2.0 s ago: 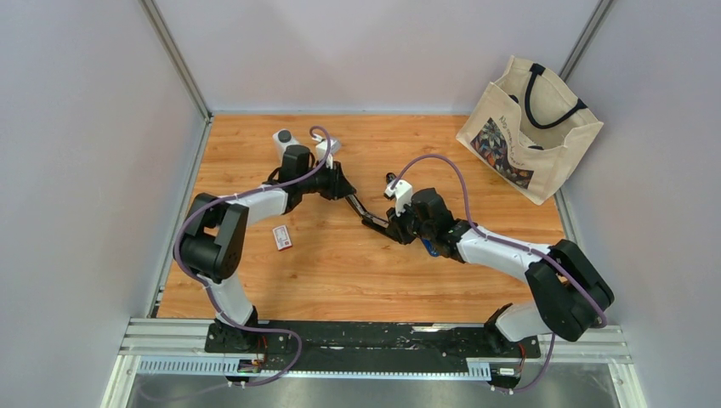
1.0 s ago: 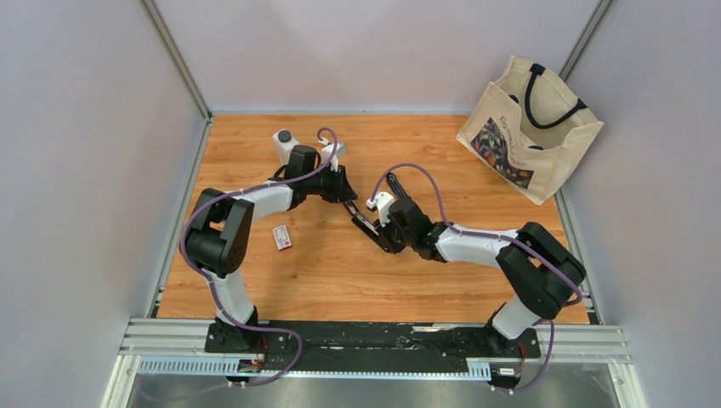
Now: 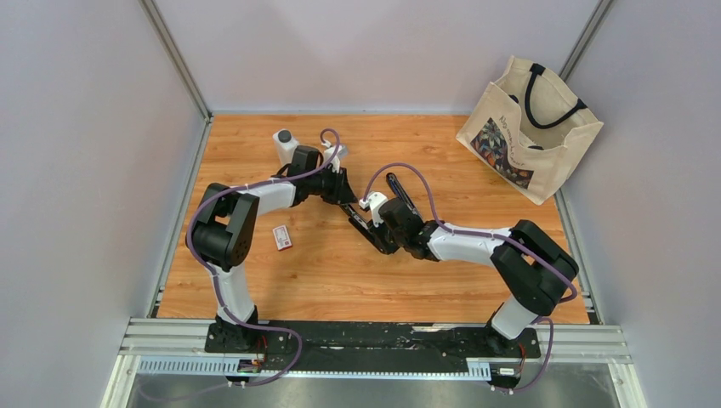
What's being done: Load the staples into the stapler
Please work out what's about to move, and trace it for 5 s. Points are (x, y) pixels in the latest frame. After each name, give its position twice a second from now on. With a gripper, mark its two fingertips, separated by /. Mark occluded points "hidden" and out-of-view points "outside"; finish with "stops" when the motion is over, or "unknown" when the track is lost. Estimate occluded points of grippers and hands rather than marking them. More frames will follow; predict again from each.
robot's left gripper: (355, 199)/(357, 200) (356, 204)/(359, 205) (352, 172)/(358, 175) (308, 173)/(318, 182) (294, 191)/(305, 201) (287, 196)/(301, 208) (253, 199)/(272, 208) (220, 205)/(241, 207) stops
robot's right gripper: (377, 243)/(380, 240) (377, 243)/(380, 240) (378, 242)/(381, 240) (367, 257)/(370, 255) (370, 252)/(373, 250) (365, 256)/(382, 246) (352, 233)/(372, 216) (306, 228)/(322, 214) (287, 242)/(303, 229) (277, 243)/(294, 230) (278, 248)/(294, 234)

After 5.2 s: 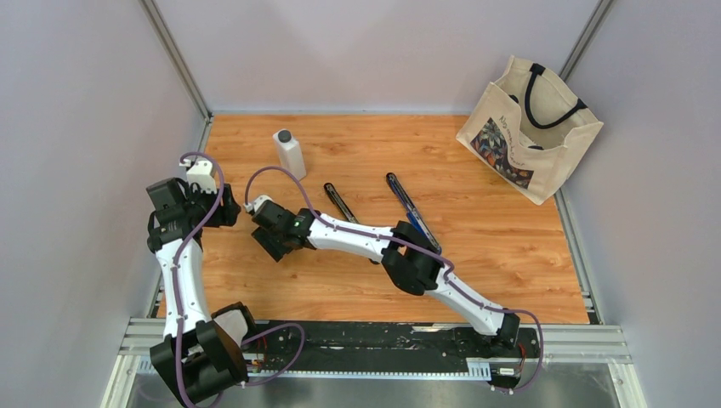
red and white staple box: hidden hidden hidden hidden hidden hidden (351, 245) (334, 242) (320, 240) (328, 249) (328, 249)
robot's left gripper: (218, 206)/(239, 207) (220, 206)/(241, 207) (221, 206)/(241, 207) (221, 206)/(241, 207) (222, 207)/(242, 208) (242, 210)/(258, 211) (288, 210)/(298, 213) (285, 201)/(295, 204) (276, 198)/(286, 200) (276, 198)/(286, 201) (290, 207)/(298, 207)
robot's right gripper: (278, 251)/(292, 237) (281, 245)/(294, 232) (285, 241)/(301, 228) (284, 242)/(299, 230) (286, 238)/(297, 230) (319, 244)/(328, 233) (342, 236)/(349, 226) (314, 240)/(320, 229) (347, 266)/(354, 249) (333, 248)/(341, 228) (333, 257)/(340, 239)

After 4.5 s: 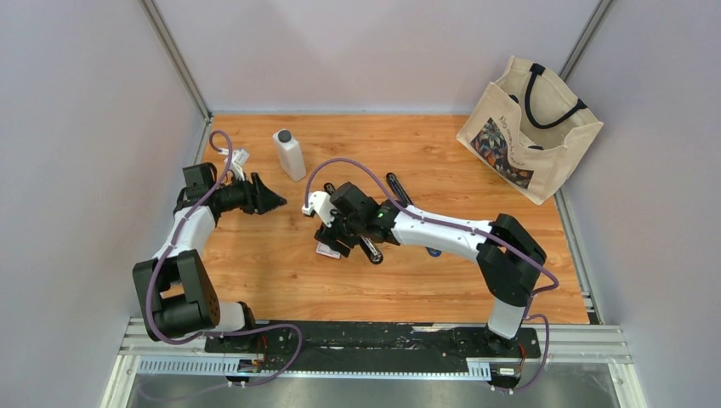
robot's left gripper: (276, 199)/(286, 201) (290, 207)/(298, 207) (311, 220)/(318, 218) (315, 231)/(319, 227) (315, 245)/(320, 239) (314, 246)/(319, 241) (315, 239)/(320, 234) (320, 240)/(325, 236) (321, 240)/(326, 236) (325, 243)/(329, 238) (327, 245)/(330, 241)

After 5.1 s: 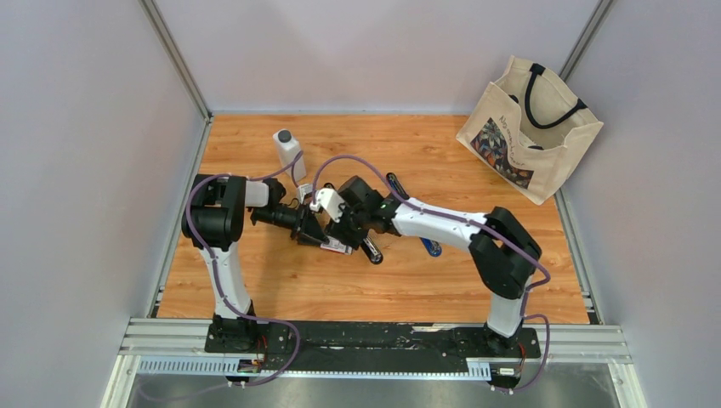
red and white staple box: (335, 245) (335, 245) (334, 245) (333, 245) (331, 245) (330, 245) (327, 244) (323, 243) (322, 246) (321, 247) (311, 250)
robot's left gripper: (327, 245)/(330, 242) (328, 246)/(329, 244) (328, 245)/(329, 244) (326, 245)/(327, 244) (325, 246)/(325, 246) (323, 245)/(323, 245) (321, 244)/(321, 244) (315, 244)/(315, 244) (313, 248)/(315, 244) (303, 240)/(310, 235) (276, 224)/(284, 219)
robot's right gripper: (344, 242)/(350, 225) (359, 250)/(365, 233) (351, 253)/(356, 236) (346, 254)/(351, 236) (346, 256)/(349, 241) (346, 253)/(348, 242) (348, 254)/(350, 243) (354, 258)/(357, 247) (356, 259)/(359, 248) (355, 259)/(358, 246) (339, 251)/(340, 238)

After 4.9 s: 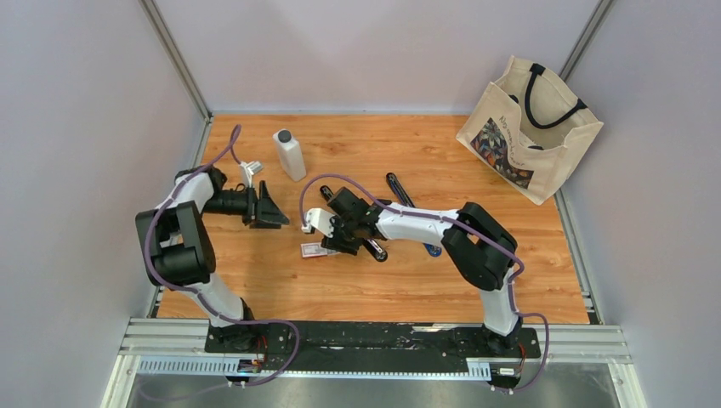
robot's left gripper: (281, 226)/(289, 221) (264, 218)/(271, 214) (251, 214)/(267, 215) (240, 217)/(261, 219) stops
robot's right gripper: (342, 251)/(343, 238) (327, 246)/(328, 229) (328, 232)/(335, 217) (317, 238)/(326, 229) (323, 239)/(330, 232) (324, 240)/(331, 233) (323, 240)/(329, 234) (325, 241)/(331, 235) (327, 238)/(331, 234) stops

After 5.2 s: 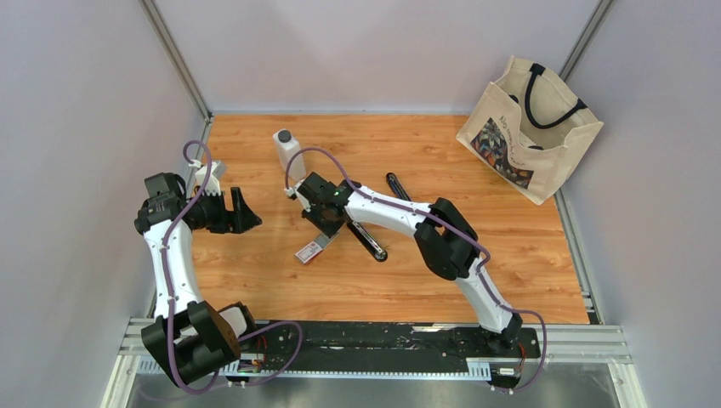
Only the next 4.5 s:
robot's left gripper: (238, 219)/(260, 220) (238, 219)/(260, 220) (237, 223)/(260, 226) (235, 225)/(260, 231) stops
robot's right gripper: (328, 233)/(330, 230) (338, 222)/(341, 219) (416, 212)/(420, 210) (433, 227)/(437, 225) (427, 232)/(430, 230) (426, 233)/(430, 231) (427, 233)/(431, 231) (417, 228)/(425, 221) (421, 230)/(429, 222) (420, 235)/(426, 227)

